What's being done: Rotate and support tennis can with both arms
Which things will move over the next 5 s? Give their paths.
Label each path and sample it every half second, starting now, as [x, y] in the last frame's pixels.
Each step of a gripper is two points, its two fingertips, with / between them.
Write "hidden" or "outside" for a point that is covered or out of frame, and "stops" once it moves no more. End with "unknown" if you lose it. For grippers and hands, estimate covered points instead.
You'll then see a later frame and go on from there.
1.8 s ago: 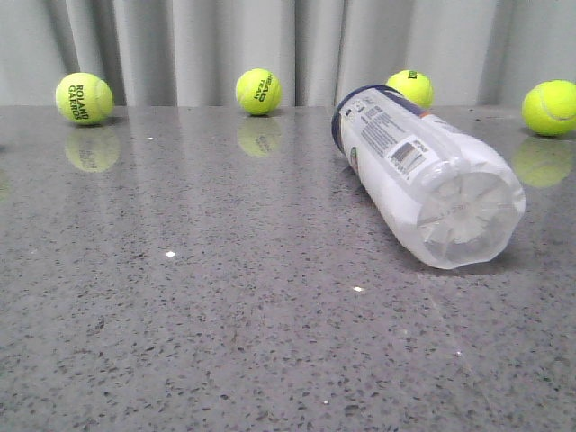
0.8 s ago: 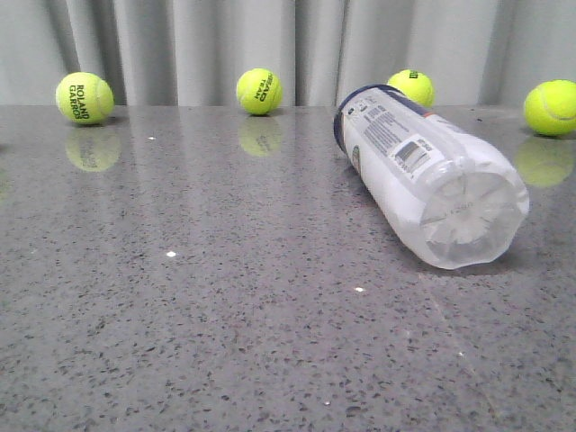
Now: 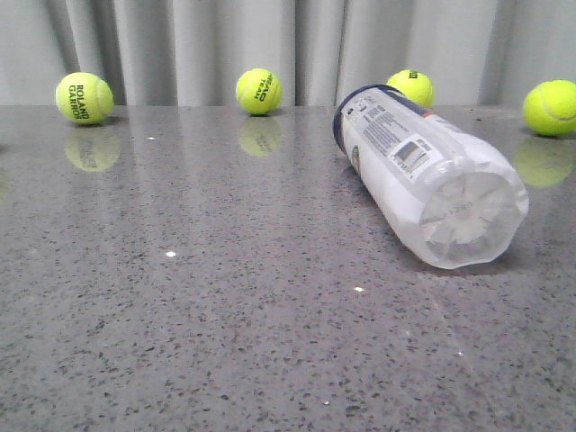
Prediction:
white tennis ball can: [429, 175] [429, 175] [429, 175] [429, 175] [429, 175] [424, 175] [422, 175] [383, 127] [315, 47] [259, 52] [250, 115]
robot's right gripper: outside outside outside outside [371, 58]/[449, 82] [339, 126]/[413, 147] [334, 156]/[398, 172] [323, 104]/[382, 118] [239, 13]/[282, 18] [199, 59]/[217, 39] [217, 153]/[215, 123]

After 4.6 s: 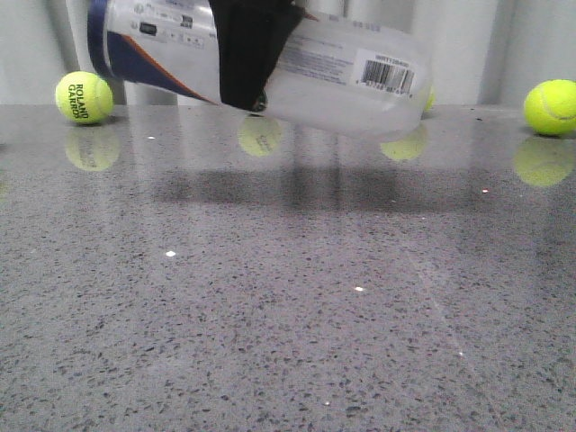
white tennis ball can: [257, 63] [248, 127] [245, 153] stops
robot's right gripper: [211, 85]/[224, 61] [214, 164]/[212, 133] [209, 177]/[207, 140] [201, 107]/[209, 73] outside outside outside outside outside outside outside

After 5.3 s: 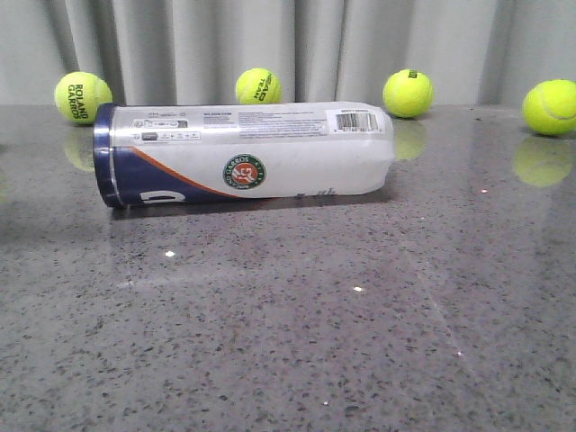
white tennis ball can: [243, 153] [243, 154] [243, 154] [243, 154] [248, 140] [240, 109] [214, 2] [106, 12] [131, 42] [193, 67] [253, 50]
robot's left gripper: outside [16, 114]/[56, 55] [106, 146]/[137, 86] [150, 153]/[171, 103] [167, 114]/[169, 106] [168, 87]/[169, 79] outside outside outside outside outside

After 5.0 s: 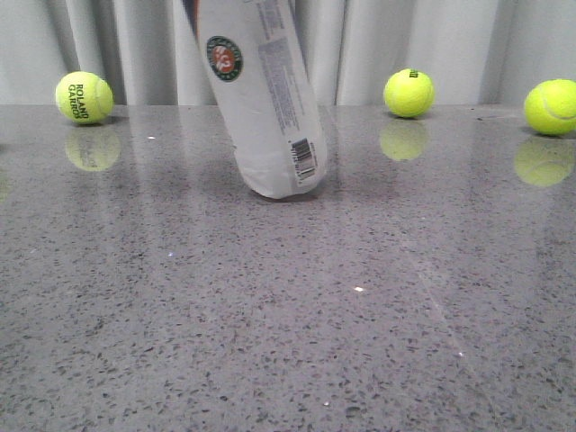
white tennis ball can: [253, 50] [301, 47] [306, 46] [300, 48] [295, 50] stops

